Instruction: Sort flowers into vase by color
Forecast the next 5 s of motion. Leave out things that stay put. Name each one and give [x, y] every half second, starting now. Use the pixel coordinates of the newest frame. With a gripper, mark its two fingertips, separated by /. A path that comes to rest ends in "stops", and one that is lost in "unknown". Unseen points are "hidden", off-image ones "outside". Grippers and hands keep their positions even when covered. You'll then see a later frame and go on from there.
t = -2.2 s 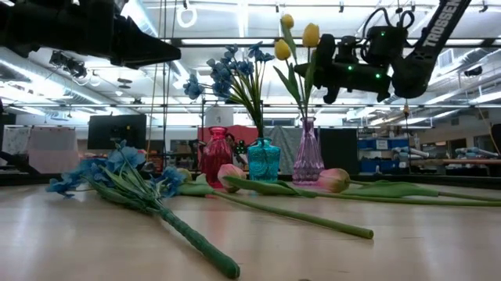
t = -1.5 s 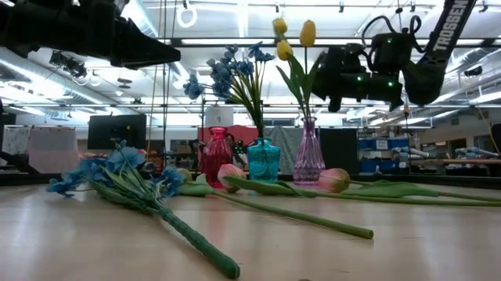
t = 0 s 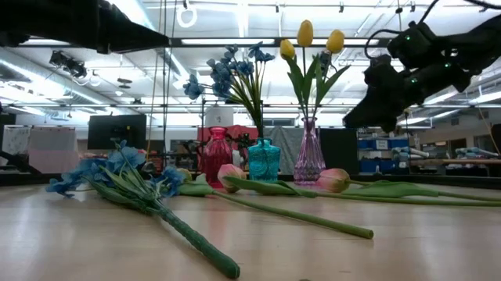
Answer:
robot's left gripper: [169, 42]/[168, 40] [169, 33]/[167, 32] [168, 26]/[165, 24] stops
robot's right gripper: [343, 120]/[344, 126] [352, 126]/[354, 135] [366, 135]/[368, 145] [356, 137]/[357, 146] [361, 129]/[362, 139] [369, 137]/[371, 146] [372, 133]/[375, 149] [373, 132]/[376, 147] [376, 161]/[375, 173] [372, 139]/[372, 155] [375, 142]/[375, 157]

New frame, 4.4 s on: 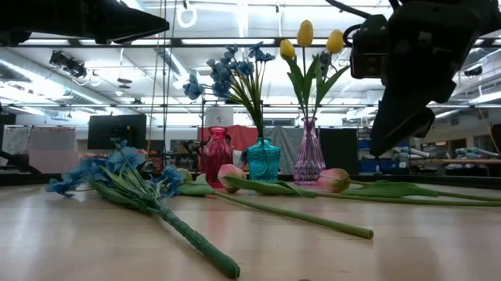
pink tulip: [389, 188] [389, 188] [389, 188] [389, 188] [389, 188] [389, 188] [391, 190] [352, 135] [297, 71] [246, 24] [233, 6]
robot's left gripper: [169, 25]/[166, 23] [169, 25]/[166, 23] [169, 25]/[165, 23] [169, 25]/[166, 23] [172, 23]/[170, 21] [172, 22]/[171, 21] [172, 27]/[170, 25] [173, 17]/[169, 11] [188, 9]/outside [221, 26]/[220, 17] [235, 31]/[236, 21]
robot's right gripper: [372, 139]/[372, 155] [375, 141]/[374, 156] [375, 142]/[375, 157] [368, 135]/[369, 152] [399, 151]/[400, 156] [405, 187]/[409, 184] [411, 206]/[413, 205] [365, 151]/[366, 152] [261, 6]/[261, 7] outside outside

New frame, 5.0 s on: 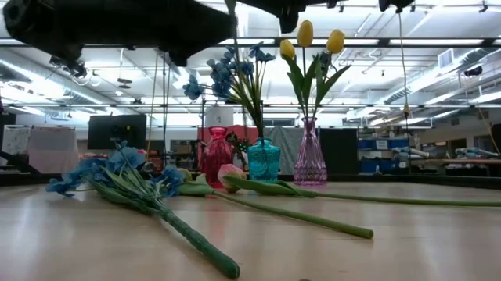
pink tulip: [233, 6] [231, 14] [224, 17] [193, 9] [172, 7] [168, 6] [176, 13] [184, 30] [190, 51] [193, 65] [190, 67]
red glass vase: [217, 158] [217, 158] [217, 158] [217, 158] [217, 158] [217, 158] [217, 158] [213, 159] [208, 159] stops
robot's left gripper: [235, 31]/[236, 21] [238, 40]/[241, 33] [233, 31]/[233, 30] outside outside outside [182, 12]/[182, 11] [195, 34]/[195, 34] [204, 64]/[204, 63] [202, 89]/[203, 89] [200, 91]/[201, 90]
robot's right gripper: outside [226, 10]/[227, 11] [242, 1]/[244, 9] [292, 18]/[290, 28] [321, 44]/[318, 54] [324, 55]/[321, 64] [323, 46]/[321, 56] stops

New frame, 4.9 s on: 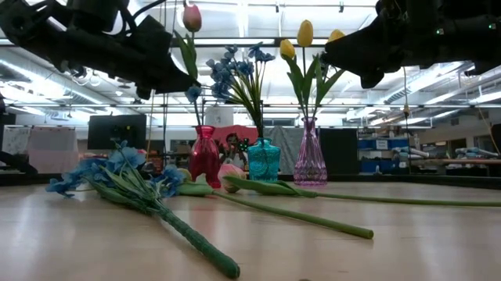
pink tulip: [191, 67] [187, 66] [183, 65] stops
pink tulip: [307, 191] [307, 191] [307, 191] [307, 191] [308, 190] [315, 191] [314, 191] [313, 192] [303, 167] [269, 92] [241, 29]
robot's left gripper: [199, 91]/[200, 91] [198, 96]/[202, 91] [181, 73]/[184, 68] [161, 64]/[164, 59] [146, 48]/[145, 40] [144, 46]/[142, 38] [143, 52]/[141, 44] [142, 55]/[140, 47] [142, 55]/[140, 46] [146, 51]/[139, 40] [173, 36]/[172, 23]
robot's right gripper: [324, 49]/[321, 59] [324, 55]/[321, 65] [302, 85]/[301, 95] [286, 136]/[291, 141] [304, 201]/[308, 200] [302, 168]/[305, 169] [328, 195]/[330, 194] [318, 188]/[321, 189] [334, 208]/[334, 207] [275, 119]/[275, 119] [236, 20]/[236, 20]

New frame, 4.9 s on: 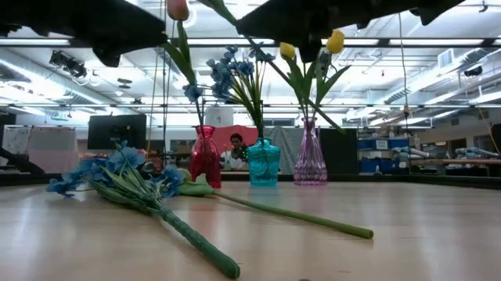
pink tulip: [242, 32] [236, 17] [233, 8] [233, 5] [233, 3] [217, 5] [190, 9] [187, 7] [194, 11] [204, 35] [204, 45]
robot's left gripper: [167, 38]/[164, 26] [198, 21]/[196, 2] outside [231, 1]/outside outside outside [187, 11]/[187, 10] outside [196, 14]/[197, 14] [209, 53]/[210, 53] [203, 79]/[207, 79]
robot's right gripper: [238, 29]/[238, 29] [234, 9]/[234, 9] [234, 10]/[234, 10] outside outside [261, 6]/[265, 18] [271, 36]/[277, 44] [256, 64]/[263, 70] [255, 61]/[263, 67] [255, 60]/[262, 67] [254, 65]/[259, 74]

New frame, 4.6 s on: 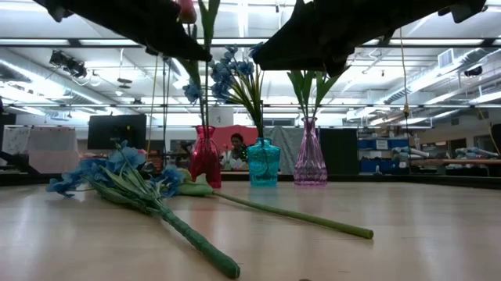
pink tulip: [190, 64] [186, 63] [182, 62] [179, 62] stops
pink tulip: [207, 41] [203, 46] [200, 51] [187, 57] stops
pink tulip: [239, 201] [239, 201] [239, 201] [239, 201] [238, 200] [236, 199] [233, 194] [237, 155] [259, 165] [278, 189] [278, 190]
robot's left gripper: [210, 58]/[211, 58] [202, 80]/[207, 80] [195, 64]/[198, 60] [167, 14]/[166, 6] [131, 24]/[115, 12] [126, 4]/outside [129, 4]/outside [130, 4]/outside [141, 20]/[128, 2] [148, 32]/[137, 15] [148, 33]/[136, 17]
robot's right gripper: [254, 60]/[261, 67] [254, 65]/[259, 75] [254, 68]/[260, 77] [253, 68]/[257, 79] [217, 139]/[227, 145] [217, 196]/[227, 193] [250, 216]/[251, 216] [261, 152]/[261, 152] [271, 81]/[271, 81] [266, 170]/[271, 168] [267, 190]/[273, 187]

